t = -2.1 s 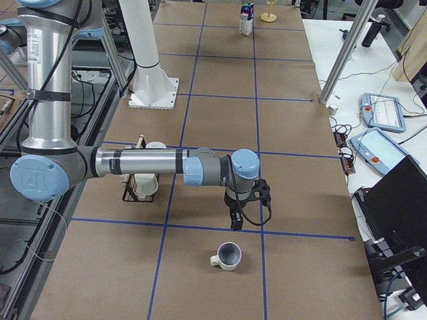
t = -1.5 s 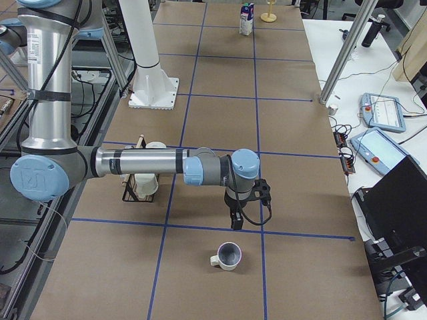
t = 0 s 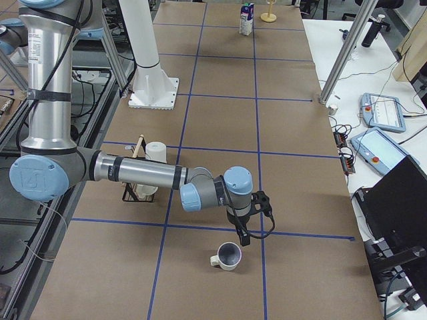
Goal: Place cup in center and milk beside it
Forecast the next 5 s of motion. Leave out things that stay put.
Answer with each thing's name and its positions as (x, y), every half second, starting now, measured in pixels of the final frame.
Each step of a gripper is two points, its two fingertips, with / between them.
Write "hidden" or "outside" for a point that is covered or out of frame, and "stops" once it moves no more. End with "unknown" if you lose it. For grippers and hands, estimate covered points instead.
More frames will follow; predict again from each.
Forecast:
white mug with dark interior: (228, 257) (228, 257) (230, 253) (235, 247) (257, 209) (271, 164) (257, 133) (243, 101) (232, 92) (224, 88) (224, 88)
robot's right gripper: (235, 222)/(243, 243) (226, 231)/(231, 250) (226, 241)/(227, 244) (230, 237)/(231, 238) (258, 202)/(259, 202) (270, 148)/(271, 149) (264, 113)/(265, 114) (244, 90)/(244, 91) (229, 83)/(229, 83) (226, 80)/(226, 81) (231, 76)/(230, 80)

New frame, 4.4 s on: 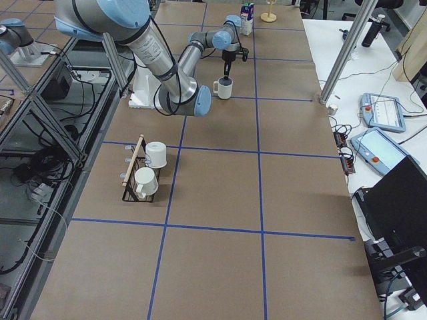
robot's left gripper: outside outside outside outside outside outside outside (250, 4)/(244, 10) (251, 11)/(245, 16) (250, 14)/(246, 17) (249, 15)/(246, 17)
robot's right gripper: (226, 81)/(226, 81) (228, 79)/(228, 81) (246, 63)/(246, 73) (272, 88)/(277, 101) (278, 145)/(286, 162) (242, 198)/(245, 219) (229, 210)/(231, 233) stops

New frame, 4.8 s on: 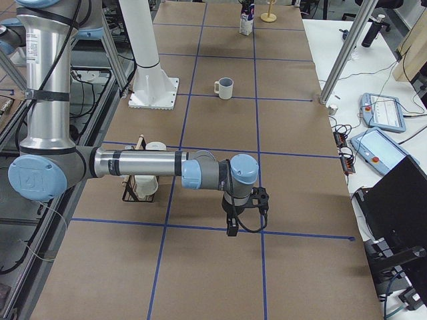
blue and white milk carton: (246, 19) (247, 27) (248, 34) (246, 44) (235, 59) (229, 69) stops
robot's left gripper: (250, 14)/(246, 17) (250, 15)/(248, 16) (252, 19)/(251, 20) (248, 36)/(247, 38) (237, 53)/(237, 56) (229, 61)/(229, 64) (228, 62)/(228, 66) (230, 57)/(229, 64) (246, 33)/(242, 41) (255, 9)/(250, 16) outside/(248, 0)

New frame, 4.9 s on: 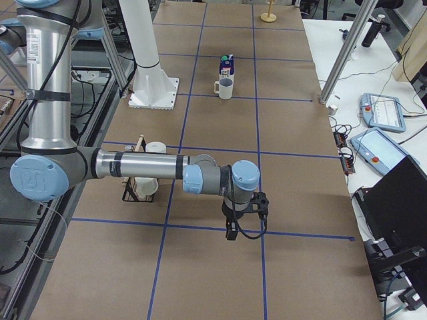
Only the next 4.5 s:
robot's left gripper: outside/(249, 2) outside outside/(236, 2) stops

